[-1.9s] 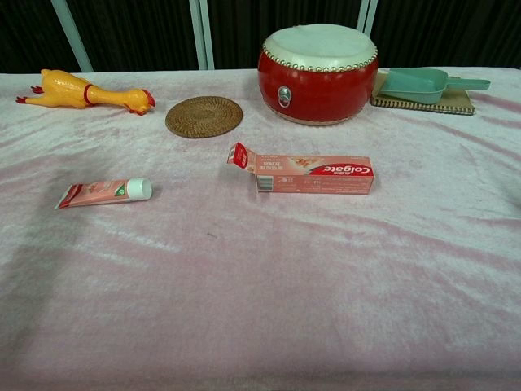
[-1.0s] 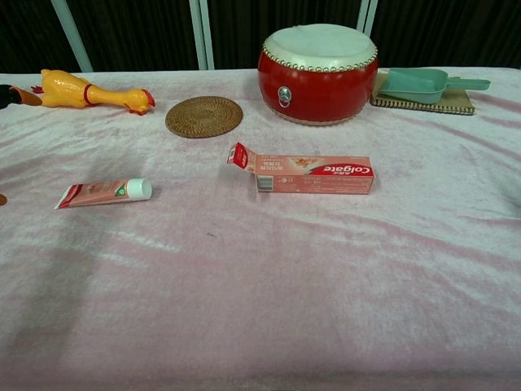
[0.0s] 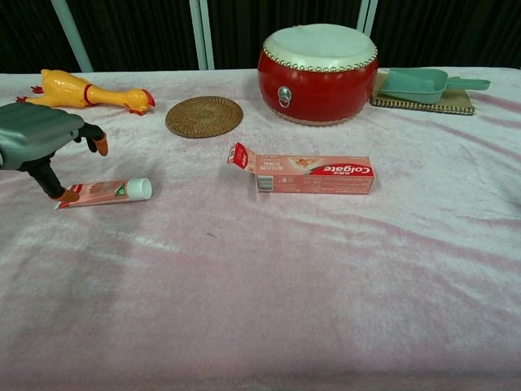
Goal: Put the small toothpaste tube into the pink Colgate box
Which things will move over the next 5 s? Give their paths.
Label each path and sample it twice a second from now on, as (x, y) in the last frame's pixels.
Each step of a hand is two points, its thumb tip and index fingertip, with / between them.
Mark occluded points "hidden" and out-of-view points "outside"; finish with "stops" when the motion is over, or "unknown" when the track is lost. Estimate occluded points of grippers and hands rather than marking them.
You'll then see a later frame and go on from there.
small toothpaste tube with white cap: (106, 192) (106, 192) (109, 189) (115, 180) (131, 110) (130, 49) (121, 24) (118, 17) (113, 12) stops
left robot hand: (79, 196)/(105, 156) (90, 204)/(108, 176) (98, 199)/(114, 178) (106, 185)/(120, 170) (119, 113)/(134, 100) (117, 51)/(134, 35) (108, 26)/(126, 10) (104, 18)/(121, 3) (100, 13)/(117, 0) stops
right robot hand: outside outside outside outside outside (451, 152)/(420, 91) (409, 180)/(382, 122) (372, 189)/(351, 136) (347, 190)/(334, 149) (336, 184)/(331, 160) (340, 188)/(336, 164)

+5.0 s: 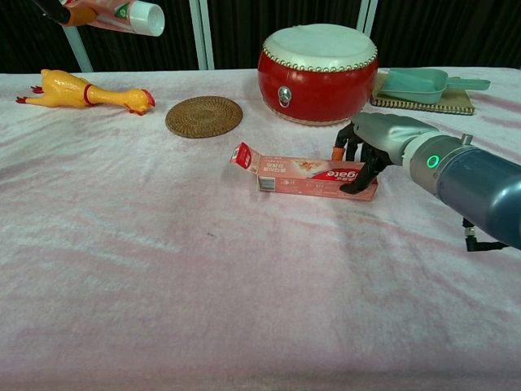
small toothpaste tube with white cap: (110, 12) (129, 2) (175, 0) (184, 0) (198, 0) (219, 5) (239, 11) hidden hidden hidden hidden
pink Colgate box: (316, 178) (308, 145) (337, 107) (343, 95) (335, 88) (328, 84) (323, 81) (319, 70) (328, 51) (353, 35) (373, 46)
left robot hand: (97, 15)/(113, 0) (112, 0)/(132, 0) outside outside outside (192, 0)/(213, 0) (214, 0)/(231, 0) outside outside outside outside
right robot hand: (340, 188)/(336, 164) (335, 161)/(333, 136) (365, 128)/(368, 101) (372, 118)/(376, 91) (363, 111)/(368, 85) (357, 107)/(362, 83) (352, 105)/(357, 83) (347, 96)/(354, 77) (349, 79)/(357, 63) (364, 63)/(374, 51) (388, 78)/(398, 65)

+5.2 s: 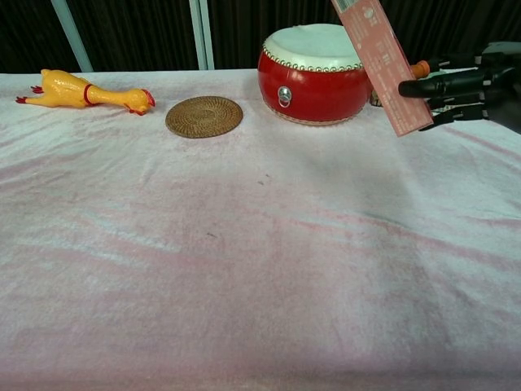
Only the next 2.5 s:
pink Colgate box: (380, 55) (402, 147) (398, 184) (395, 201) stops
right robot hand: (399, 89)/(407, 74) (425, 169)/(428, 146) (421, 201)/(422, 158) (418, 213)/(418, 154) outside outside

